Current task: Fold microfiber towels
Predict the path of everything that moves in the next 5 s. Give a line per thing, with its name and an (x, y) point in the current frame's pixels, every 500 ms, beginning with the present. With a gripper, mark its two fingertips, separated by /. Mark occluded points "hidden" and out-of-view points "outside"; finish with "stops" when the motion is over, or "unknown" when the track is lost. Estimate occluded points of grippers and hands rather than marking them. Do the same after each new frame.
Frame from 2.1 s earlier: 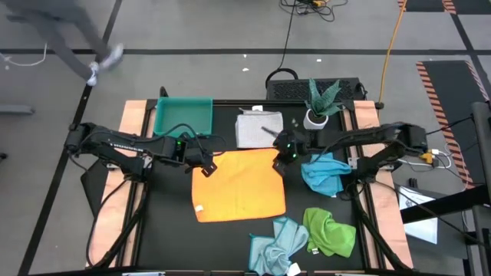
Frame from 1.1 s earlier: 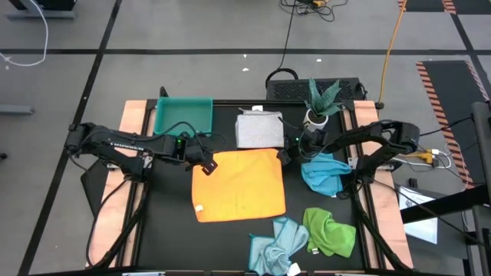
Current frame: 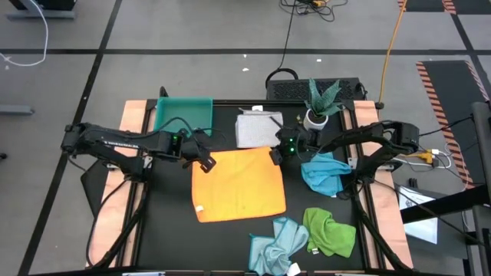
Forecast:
orange microfiber towel: (238, 185) (232, 186) (222, 190) (218, 190) (217, 190) (217, 190) (217, 190) (217, 190) (217, 190) (217, 190) (221, 184)
robot's left gripper: (205, 145)/(209, 150) (175, 143)/(180, 147) (175, 148)/(181, 153) (175, 150)/(180, 155) (184, 163)/(187, 169) (230, 182)/(230, 189) (242, 192)/(241, 198) (224, 176)/(224, 183) (208, 160)/(211, 167) (223, 179)/(222, 186) (228, 170)/(229, 177)
robot's right gripper: (269, 152)/(269, 152) (251, 151)/(251, 151) (202, 165)/(202, 165) (196, 176)/(197, 173) (201, 167)/(203, 162) (253, 156)/(255, 149) (282, 153)/(285, 148) (266, 186)/(268, 184) (247, 193)/(248, 191) (257, 176)/(256, 173) (263, 173)/(262, 171)

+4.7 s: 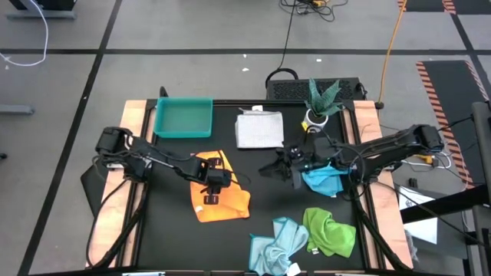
orange microfiber towel: (217, 189) (223, 180) (227, 174) (226, 174) (226, 176) (236, 181) (244, 183) (244, 183) (246, 184) (249, 185) (252, 182)
robot's left gripper: (221, 181)/(220, 188) (231, 164)/(233, 170) (222, 143)/(225, 150) (204, 131)/(207, 139) (202, 132)/(205, 140) (201, 137)/(205, 144) (220, 159)/(222, 166) (226, 172)/(227, 178) stops
robot's right gripper: (261, 173)/(260, 171) (264, 175)/(263, 172) (255, 186)/(256, 184) (231, 199)/(231, 199) (232, 195)/(232, 195) (268, 194)/(268, 194) (272, 174)/(272, 174) (278, 171)/(278, 171) (264, 199)/(264, 199) (265, 210)/(265, 210) (277, 194)/(277, 194)

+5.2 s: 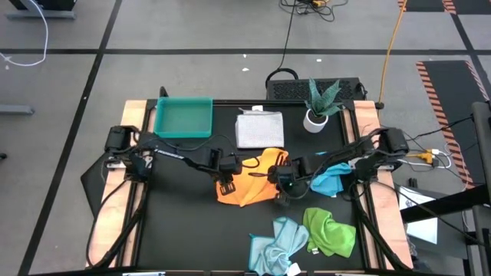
robot's left gripper: (228, 173)/(230, 179) (237, 188)/(239, 194) (239, 195)/(241, 201) (240, 189)/(243, 196) (241, 188)/(245, 198) (242, 190)/(246, 200) (243, 192)/(247, 201) (245, 197)/(245, 197) (237, 184)/(237, 184) stops
robot's right gripper: (277, 189)/(277, 189) (280, 190)/(280, 190) (283, 190)/(283, 190) (283, 190)/(283, 190) (284, 184)/(284, 184) (285, 183)/(285, 183) (284, 183)/(284, 183) (283, 176)/(283, 176) (278, 153)/(279, 150) (271, 154)/(273, 148) (271, 153)/(272, 148)

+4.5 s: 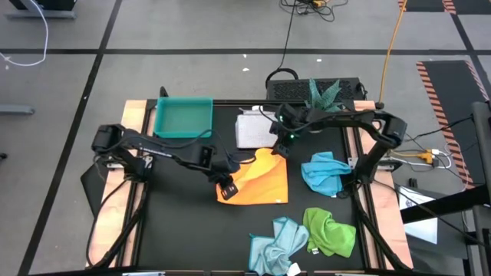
robot's right gripper: (271, 154)/(273, 148) (271, 153)/(272, 148) (266, 157)/(267, 152) (273, 152)/(274, 147) (270, 153)/(271, 149) (273, 159)/(275, 155) (270, 157)/(270, 155) (268, 156)/(268, 156) (278, 166)/(278, 166) (281, 181)/(281, 181) (280, 169)/(280, 169)

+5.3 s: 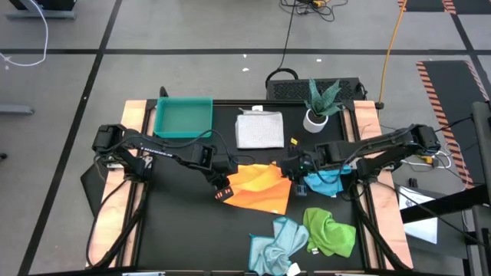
orange microfiber towel: (257, 187) (257, 189) (256, 190) (255, 190) (255, 190) (255, 189) (254, 180) stops
robot's left gripper: (228, 188)/(228, 188) (230, 187)/(231, 188) (231, 187)/(231, 188) (229, 189)/(230, 192) (239, 168)/(241, 174) (236, 175)/(238, 182) (233, 156)/(236, 162) (231, 156)/(234, 162) stops
robot's right gripper: (282, 177)/(282, 177) (285, 189)/(285, 189) (285, 191)/(285, 191) (290, 202)/(290, 201) (282, 204)/(281, 202) (278, 179)/(278, 176) (276, 177)/(277, 175) (285, 170)/(285, 168) (282, 166)/(283, 164) (281, 168)/(284, 165) (275, 169)/(277, 166)

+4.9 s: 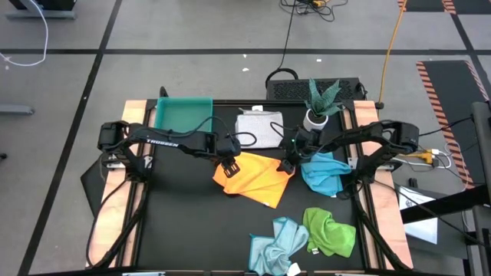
robot's left gripper: (229, 154)/(232, 160) (229, 154)/(232, 160) (228, 154)/(232, 160) (228, 156)/(232, 162) (222, 156)/(227, 162) (220, 186)/(226, 191) (224, 196)/(227, 203) (226, 188)/(224, 196) (229, 190)/(226, 197) stops
robot's right gripper: (276, 170)/(278, 167) (271, 179)/(271, 179) (276, 198)/(276, 198) (281, 201)/(282, 198) (281, 208)/(281, 201) (279, 193)/(278, 186) stops

